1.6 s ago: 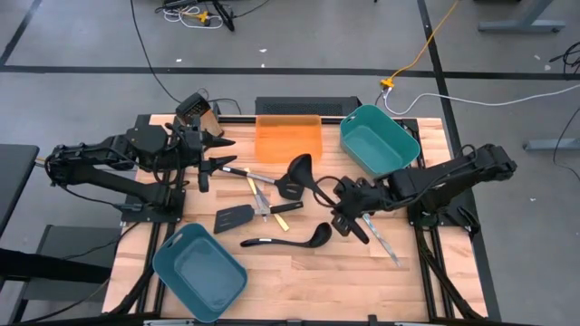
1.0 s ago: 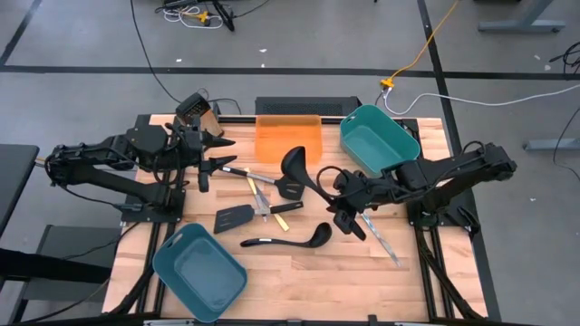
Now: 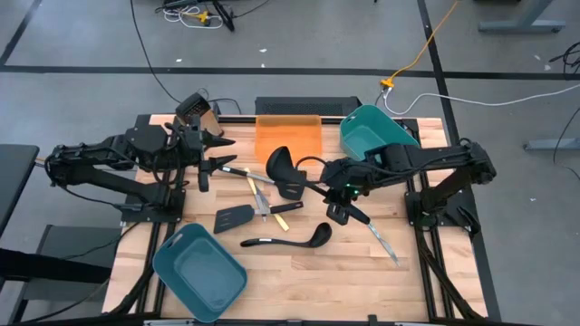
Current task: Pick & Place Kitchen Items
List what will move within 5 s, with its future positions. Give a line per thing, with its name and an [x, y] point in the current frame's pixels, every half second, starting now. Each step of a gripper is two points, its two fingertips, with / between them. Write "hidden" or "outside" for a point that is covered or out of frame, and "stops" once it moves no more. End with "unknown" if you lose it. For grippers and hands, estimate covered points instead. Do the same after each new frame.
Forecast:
large black ladle: [314, 187] [310, 185] [305, 183] [302, 182] [301, 182] [300, 181] [300, 184] [300, 177] [298, 167] [296, 161] [296, 161]
robot's left gripper: [236, 143]/[238, 156] [236, 142]/[238, 156] [236, 142]/[238, 156] [235, 137]/[238, 152] [235, 137]/[238, 152] [236, 144]/[238, 158] [238, 148]/[238, 162] [262, 163]/[261, 178] [273, 159]/[273, 173] [283, 156]/[283, 172] [288, 155]/[288, 174]
robot's right gripper: [325, 202]/[327, 197] [316, 198]/[318, 193] [312, 193]/[314, 188] [312, 194]/[313, 189] [312, 194]/[313, 189] [310, 193]/[312, 188] [310, 196]/[311, 190] [307, 194]/[310, 190] [304, 177]/[307, 175] stops

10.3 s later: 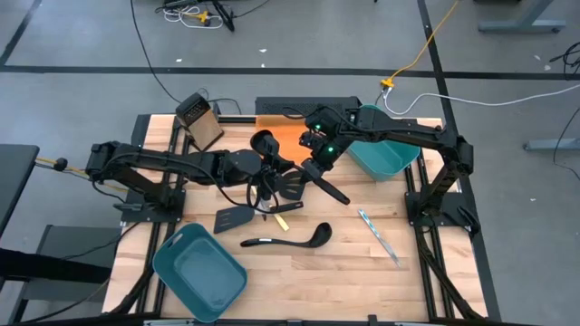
large black ladle: [298, 168] [296, 167] [294, 168] [292, 169] [282, 166] [272, 163] [259, 153] [254, 170] [241, 180] [225, 187] [221, 205]
robot's left gripper: [293, 163]/[293, 164] [291, 162]/[291, 163] [290, 164]/[290, 165] [286, 165]/[286, 166] [283, 168]/[282, 169] [267, 161]/[267, 162] [247, 151]/[248, 152] [245, 169]/[244, 170] [239, 184]/[238, 185] [219, 188]/[218, 189] [214, 201]/[214, 202]
robot's right gripper: [301, 183]/[306, 180] [308, 171]/[313, 168] [319, 156]/[322, 152] [331, 145]/[332, 144] [337, 142]/[337, 142] [341, 138]/[341, 138] [356, 137]/[356, 137] stops

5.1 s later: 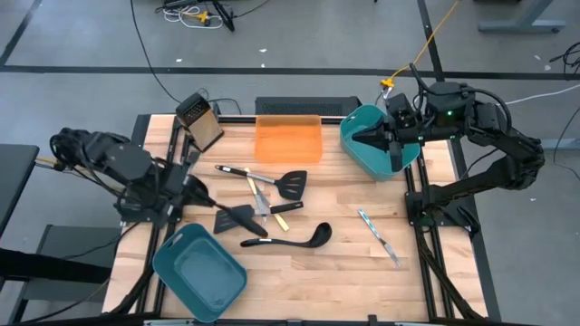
large black ladle: [221, 207] [227, 242] [225, 264] [224, 267] [223, 269] [218, 275] [212, 282] [209, 287] [207, 290] stops
robot's left gripper: [215, 205]/[215, 207] [219, 237]/[218, 238] [211, 260]/[210, 261] [206, 265]/[205, 267] [210, 262]/[209, 263] [210, 266]/[209, 267] [206, 271]/[205, 272] [203, 279]/[202, 280] [203, 283]/[203, 283] [203, 286]/[202, 287] [202, 288]/[201, 289]
robot's right gripper: [353, 138]/[353, 138] [353, 138]/[353, 138] [353, 139]/[353, 139] [353, 139]/[353, 139] [355, 153]/[355, 153] [360, 175]/[360, 175] [363, 186]/[363, 186] stops

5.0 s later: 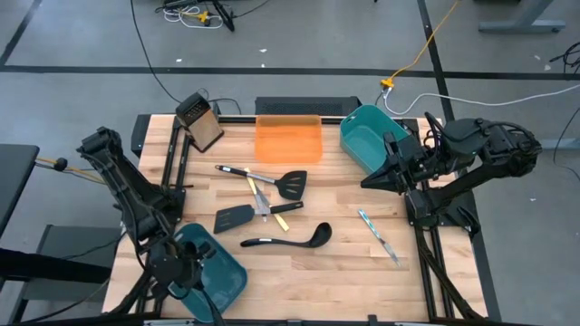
large black ladle: [203, 288] [201, 287] [200, 286] [201, 285] [201, 280] [201, 276] stops
robot's left gripper: [201, 288]/[200, 289] [199, 287]/[198, 288] [199, 287]/[198, 288] [198, 287]/[194, 290] [199, 286]/[194, 291] [198, 291]/[193, 294] [200, 290]/[197, 292] [206, 287]/[206, 287] [221, 265]/[221, 265] [235, 226]/[235, 227] [244, 207]/[244, 207]

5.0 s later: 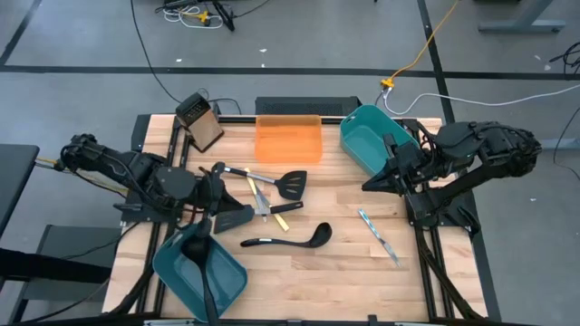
robot's left gripper: [244, 207]/[244, 207] [244, 184]/[244, 184] [244, 163]/[244, 163] [240, 158]/[240, 158] [241, 157]/[241, 157] [243, 157]/[243, 157] [244, 160]/[244, 160] [243, 160]/[243, 160] [235, 162]/[235, 162] [228, 166]/[228, 166] [227, 168]/[227, 169]

